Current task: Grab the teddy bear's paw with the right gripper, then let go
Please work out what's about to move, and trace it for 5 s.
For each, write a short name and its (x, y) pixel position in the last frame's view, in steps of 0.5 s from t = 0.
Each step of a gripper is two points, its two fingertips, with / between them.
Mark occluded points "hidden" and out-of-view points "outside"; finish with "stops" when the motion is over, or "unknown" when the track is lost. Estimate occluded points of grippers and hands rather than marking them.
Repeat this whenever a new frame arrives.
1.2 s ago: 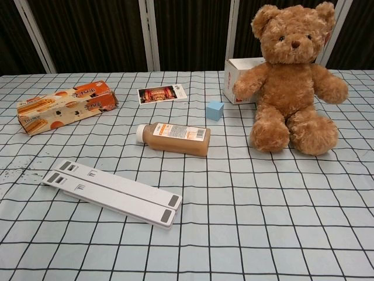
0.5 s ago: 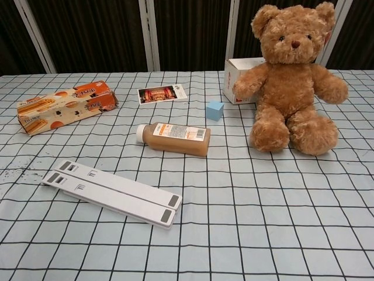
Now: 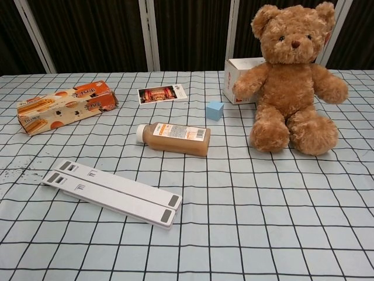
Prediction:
black gripper with orange tip: outside (348, 84)/(357, 72) (336, 90)/(342, 74) (324, 90)/(333, 74) (324, 90)/(333, 76) (325, 89)/(334, 77) (325, 85)/(334, 75) (325, 86)/(334, 76) (327, 88)/(336, 78) (329, 88)/(338, 78) (327, 85)/(336, 74)

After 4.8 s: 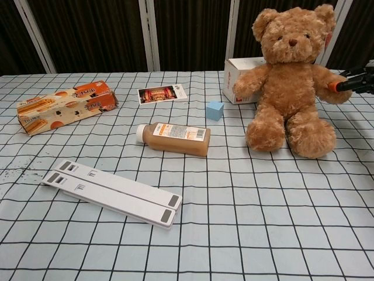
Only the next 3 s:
black gripper with orange tip: (328, 87)/(337, 76) (327, 84)/(336, 73) (327, 84)/(336, 73) (333, 88)/(341, 77) (331, 91)/(335, 74) (351, 90)/(356, 76) outside

